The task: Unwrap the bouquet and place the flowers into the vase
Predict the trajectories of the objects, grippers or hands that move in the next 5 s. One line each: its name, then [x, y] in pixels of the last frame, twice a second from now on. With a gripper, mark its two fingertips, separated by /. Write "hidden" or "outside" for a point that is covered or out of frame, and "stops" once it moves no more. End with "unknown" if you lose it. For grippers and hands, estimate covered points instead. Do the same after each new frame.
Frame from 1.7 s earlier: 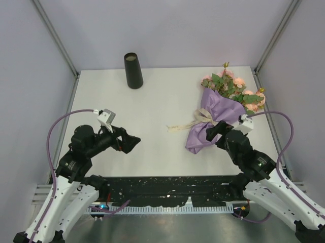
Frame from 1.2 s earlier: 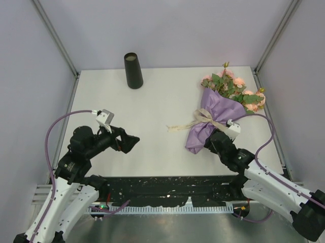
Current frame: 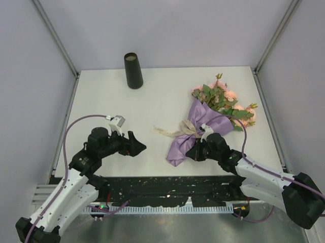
pink flowers with green leaves: [221, 106] [219, 107] [218, 107] [218, 107] [218, 107] [218, 107] [218, 107] [217, 107] [213, 106] [207, 103] [200, 101]
purple and pink wrapping paper: [198, 130] [197, 132] [196, 134] [196, 134] [197, 134] [197, 134] [198, 134] [196, 134] [193, 133] [188, 132] [184, 131]
cream ribbon: [185, 131] [184, 133] [184, 135] [185, 137] [189, 138] [190, 139] [190, 140] [190, 139] [187, 137] [184, 135] [181, 133]
robot's left gripper: [135, 143]/[146, 146] [152, 152]/[162, 155] [166, 155]/[171, 157] [164, 155]/[165, 156] [167, 159]/[174, 161] [174, 160]/[175, 161] [175, 160]/[175, 160] [173, 160]/[173, 160] [168, 160]/[168, 160] [165, 159]/[165, 159] [163, 159]/[163, 159]
robot's right gripper: [186, 154]/[187, 154] [189, 151]/[193, 150] [196, 137]/[202, 135] [179, 131]/[185, 128] [173, 130]/[179, 127] [179, 133]/[185, 129] [181, 135]/[186, 131] [182, 125]/[183, 124] [179, 113]/[179, 113] [183, 95]/[184, 95] [186, 101]/[187, 101]

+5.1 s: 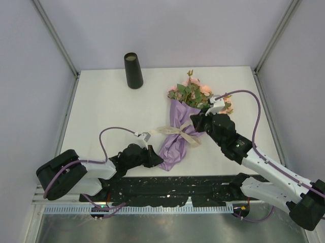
robot's left gripper: [162, 159]/[163, 159] [147, 141]/[158, 141] [141, 121]/[151, 115] [146, 133]/[152, 125] [150, 132]/[156, 123] [156, 131]/[159, 124] [154, 137]/[156, 133] [152, 140]/[154, 136] stops
robot's right gripper: [192, 116]/[192, 116] [199, 129]/[209, 129] [198, 131]/[206, 132] [196, 134]/[204, 134] [195, 135]/[203, 135] [193, 134]/[201, 133] [178, 119]/[186, 117] [161, 122]/[168, 117] [160, 129]/[166, 124] [163, 128]/[164, 127] [160, 107]/[160, 107]

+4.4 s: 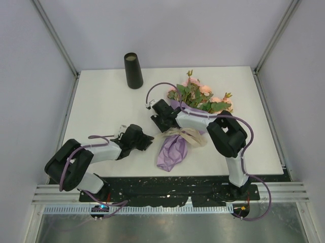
cream ribbon: [184, 135] [182, 133] [175, 128] [176, 124] [177, 120] [178, 115] [184, 106] [186, 115] [186, 130] [187, 138] [189, 139]
robot's left gripper: [151, 141]/[152, 137] [151, 141]/[153, 138] [153, 141]/[154, 137] [153, 142]/[154, 138] [153, 143]/[155, 140] [154, 144]/[156, 141] [154, 144]/[156, 141] [154, 146]/[155, 142] [141, 141]/[149, 134] [148, 151]/[158, 149] [152, 154]/[157, 153]
robot's right gripper: [161, 129]/[165, 126] [160, 112]/[161, 112] [162, 92]/[162, 92] [171, 75]/[172, 74] [179, 57]/[179, 57] [187, 47]/[188, 47] [200, 27]/[200, 27] [204, 45]/[205, 45] [203, 105]/[215, 105] [175, 131]/[186, 126] [169, 132]/[177, 125]

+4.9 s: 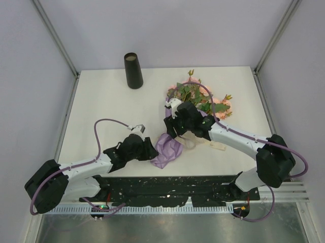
cream ribbon: [189, 139] [190, 139] [190, 139] [185, 135] [185, 132] [187, 133] [189, 134] stops
robot's right gripper: [168, 132]/[177, 126] [171, 133]/[179, 126] [174, 133]/[178, 129] [183, 117]/[184, 116] [197, 105]/[198, 105] [206, 87]/[214, 88] [186, 105]/[199, 103] [193, 112]/[207, 110] [164, 130]/[171, 127] [165, 131]/[172, 126] [168, 128]/[174, 124]

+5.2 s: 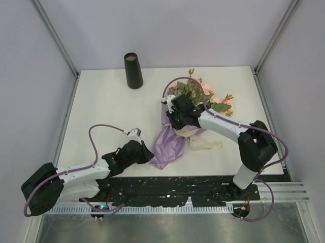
cream ribbon: [190, 135] [188, 128] [188, 114] [215, 84] [208, 94] [187, 121] [180, 135] [172, 134] [162, 129] [123, 125] [101, 125]
robot's left gripper: [153, 154]/[153, 154] [152, 154]/[153, 154] [153, 155]/[153, 155] [154, 155]/[154, 155] [151, 150]/[160, 149] [143, 132]/[156, 140] [162, 132]/[171, 149] [171, 131]/[177, 145] [162, 119]/[162, 120] [83, 80]/[83, 79] [95, 91]/[100, 90]
robot's right gripper: [173, 127]/[175, 125] [178, 101]/[179, 101] [198, 71]/[199, 71] [251, 23]/[251, 23] [239, 31]/[240, 32] [175, 94]/[175, 94] [159, 114]/[159, 114] [156, 121]/[156, 121] [169, 119]/[178, 111] [188, 116]/[202, 113] [191, 120]/[206, 123]

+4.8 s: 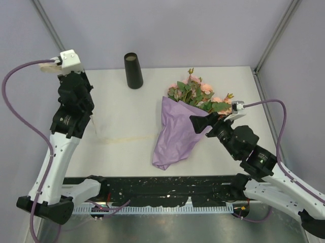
purple and pink wrapping paper: [180, 130] [180, 130] [180, 130] [180, 130] [180, 130] [181, 130] [180, 130] [176, 130] [171, 130] [167, 130] [165, 131]
cream ribbon: [91, 123] [113, 128] stops
robot's left gripper: [77, 74]/[77, 74] [102, 114]/[120, 113] [129, 121]/[146, 126] [158, 137]/[171, 148] [182, 149]/[190, 161] [182, 152]/[187, 160] [183, 154]/[183, 154] [163, 139]/[163, 140] [142, 143]/[143, 143] [123, 146]/[132, 144] [127, 136]/[140, 135]
robot's right gripper: [190, 116]/[205, 116] [191, 124]/[206, 128] [197, 130]/[211, 135] [209, 131]/[221, 138] [217, 131]/[228, 139] [217, 132]/[228, 139] [216, 132]/[227, 139] [205, 133]/[217, 140] [192, 137]/[205, 144] [188, 133]/[199, 138] [190, 124]/[197, 128]

